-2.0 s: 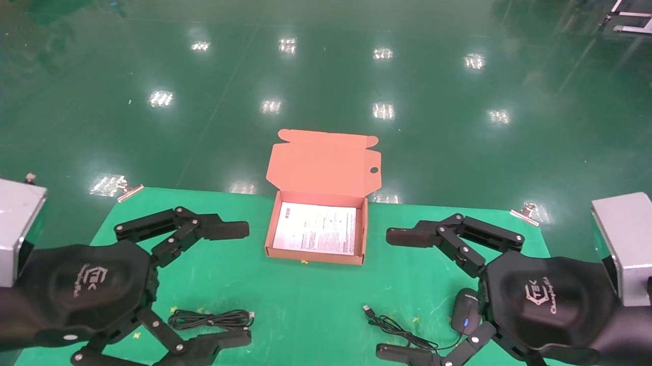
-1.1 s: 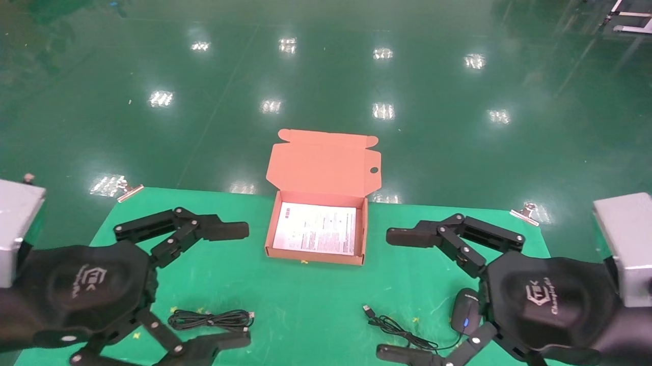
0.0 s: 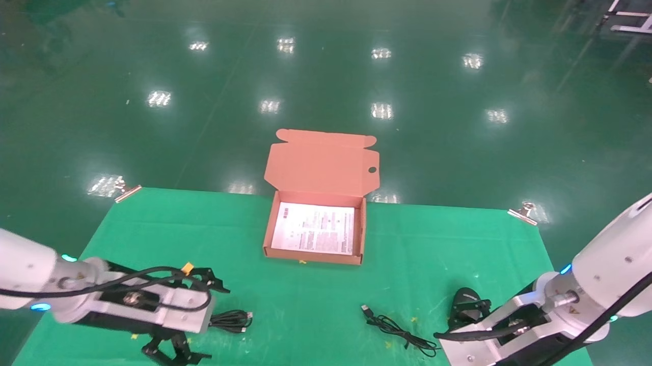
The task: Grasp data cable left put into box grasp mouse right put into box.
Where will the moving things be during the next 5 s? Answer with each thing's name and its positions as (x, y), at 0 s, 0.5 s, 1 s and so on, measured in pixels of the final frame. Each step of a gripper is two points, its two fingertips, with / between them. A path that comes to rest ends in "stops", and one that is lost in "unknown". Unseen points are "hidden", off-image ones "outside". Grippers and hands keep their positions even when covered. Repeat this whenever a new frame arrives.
coiled black data cable: (212, 320) (212, 320) (212, 320) (212, 320) (212, 320) (213, 320) (214, 319) (213, 315) (203, 275) (231, 178) (243, 127)
black wired mouse: (466, 311) (466, 311) (466, 311) hidden hidden hidden hidden hidden (470, 283) (380, 167) (337, 139)
robot's left gripper: (209, 357)/(225, 306) (202, 343)/(207, 300) (206, 339)/(205, 300) (208, 339)/(204, 302) (207, 338)/(203, 303) (209, 335)/(205, 307) (209, 328)/(208, 315) (209, 322)/(209, 317) (201, 282)/(201, 277) (219, 189)/(219, 184) (232, 132)/(231, 127)
robot's right gripper: outside/(453, 343) (455, 363)/(442, 315) (430, 355)/(424, 312) (416, 356)/(412, 314) (415, 358)/(410, 318) (413, 354)/(410, 321) (411, 345)/(409, 329) (410, 339)/(410, 335) (420, 273)/(420, 271) (384, 137)/(385, 135) (322, 73)/(323, 70)

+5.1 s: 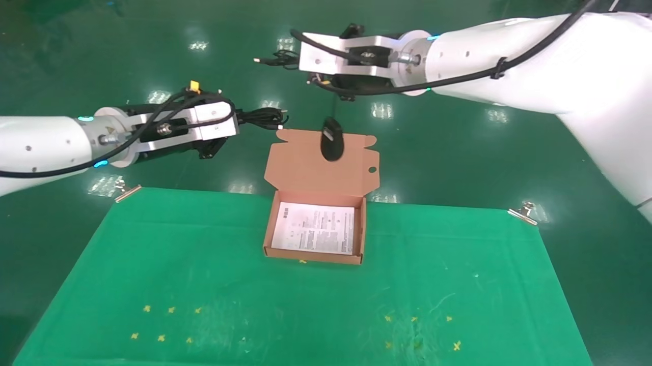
coiled black data cable: (244, 120) (195, 138) (180, 142) (180, 142) (181, 142) (212, 157) (243, 171) (274, 186) (312, 205) (318, 218) (312, 222)
black wired mouse: (332, 139) (335, 158) (314, 186) (302, 232) (306, 239) stops
robot's left gripper: (228, 133)/(227, 127) (182, 145)/(181, 139) (168, 149)/(167, 143) (168, 149)/(167, 143) (168, 149)/(167, 143) (169, 150)/(168, 144) (203, 166)/(202, 161) (266, 190)/(266, 185) (302, 211)/(302, 207) (309, 219)/(309, 214) (310, 211)/(309, 201)
robot's right gripper: (319, 73)/(319, 70) (313, 107)/(313, 104) (301, 148)/(301, 146) (291, 179)/(291, 177) (312, 204)/(313, 202) (315, 214)/(316, 212) (328, 204)/(330, 196) (376, 191)/(383, 169) (414, 191)/(426, 154) (428, 191)/(442, 149) (427, 174)/(442, 132)

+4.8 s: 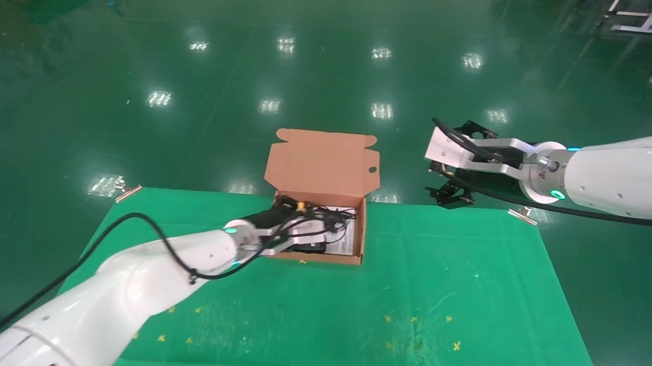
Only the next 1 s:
robot's left gripper: (309, 219)/(309, 213) (307, 181)/(303, 164) (296, 184)/(284, 154)
robot's right gripper: (428, 186)/(442, 144) (431, 153)/(444, 108) (425, 181)/(438, 138)

